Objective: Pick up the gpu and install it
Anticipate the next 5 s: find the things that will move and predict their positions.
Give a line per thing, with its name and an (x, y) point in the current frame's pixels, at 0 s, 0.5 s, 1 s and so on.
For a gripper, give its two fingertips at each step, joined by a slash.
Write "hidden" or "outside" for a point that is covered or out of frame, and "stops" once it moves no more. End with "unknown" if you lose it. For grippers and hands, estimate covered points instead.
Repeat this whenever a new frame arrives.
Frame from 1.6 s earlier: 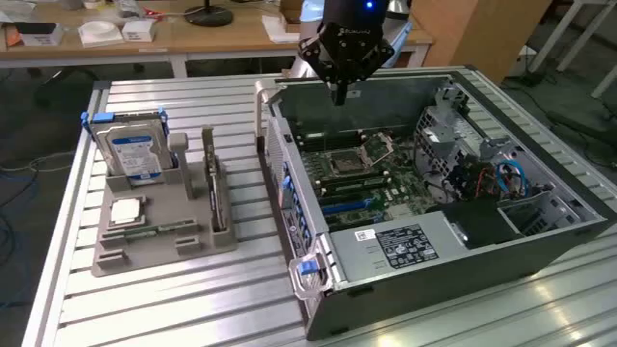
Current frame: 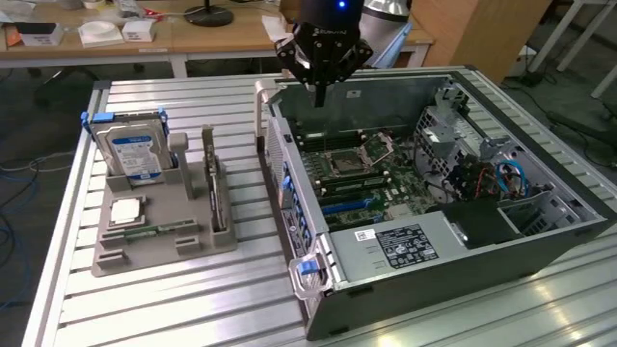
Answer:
gripper: (316, 105)/(316, 105) (308, 106)/(308, 106) (299, 107)/(299, 107) (292, 107)/(292, 107) (285, 108)/(285, 108) (277, 109)/(277, 109) (268, 110)/(268, 110) (259, 111)/(259, 111) (251, 112)/(251, 112) (242, 113)/(242, 113) (233, 114)/(233, 114)

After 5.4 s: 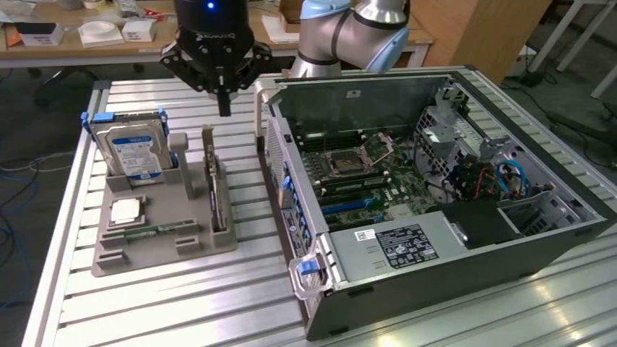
gripper: (225, 115)/(225, 115) (215, 116)/(215, 116) (205, 117)/(205, 117) (195, 118)/(195, 118) (190, 119)/(190, 119) (190, 119)/(190, 119) (190, 119)/(190, 119) (191, 119)/(189, 119) (200, 118)/(180, 119) (204, 117)/(175, 119) (204, 117)/(174, 120)

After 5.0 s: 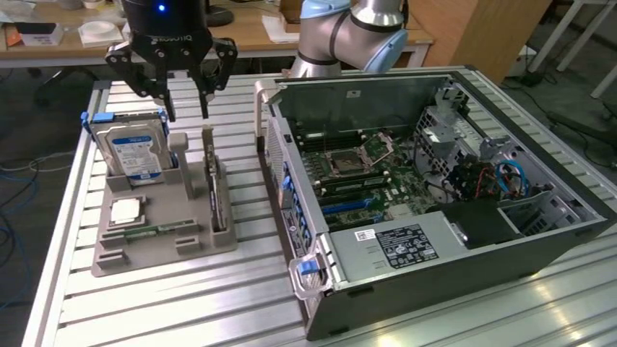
gripper: (204, 117)/(174, 120) (204, 119)/(175, 123) (205, 124)/(176, 128) (205, 130)/(177, 134) (206, 134)/(178, 138) (207, 139)/(179, 143) (208, 144)/(181, 147) (209, 148)/(181, 151) (210, 152)/(183, 156) (210, 157)/(183, 160) (211, 161)/(185, 165)

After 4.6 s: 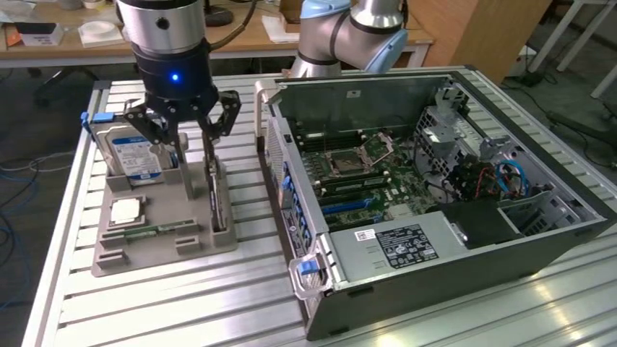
gripper: (210, 158)/(184, 161) (212, 162)/(185, 165) (215, 163)/(188, 167) (216, 168)/(190, 171) (217, 172)/(192, 176) (220, 175)/(195, 179) (223, 179)/(198, 182) (225, 182)/(200, 185) (225, 185)/(201, 189) (226, 189)/(202, 192) (226, 193)/(203, 196)

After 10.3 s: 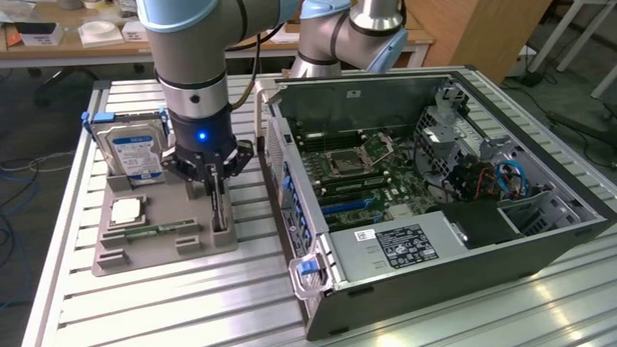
graphics card: (214, 180) (214, 180) (214, 180) (214, 179) (214, 176) (213, 172) (213, 167) (212, 163) (211, 157) (210, 152) (210, 147)
gripper: (221, 192)/(211, 193) (221, 192)/(211, 193) (221, 192)/(211, 193) (221, 190)/(211, 192) (220, 188)/(210, 189) (220, 184)/(210, 185) (219, 181)/(209, 182) (219, 177)/(208, 178) (218, 171)/(207, 172) (217, 165)/(206, 167) (217, 162)/(206, 163)

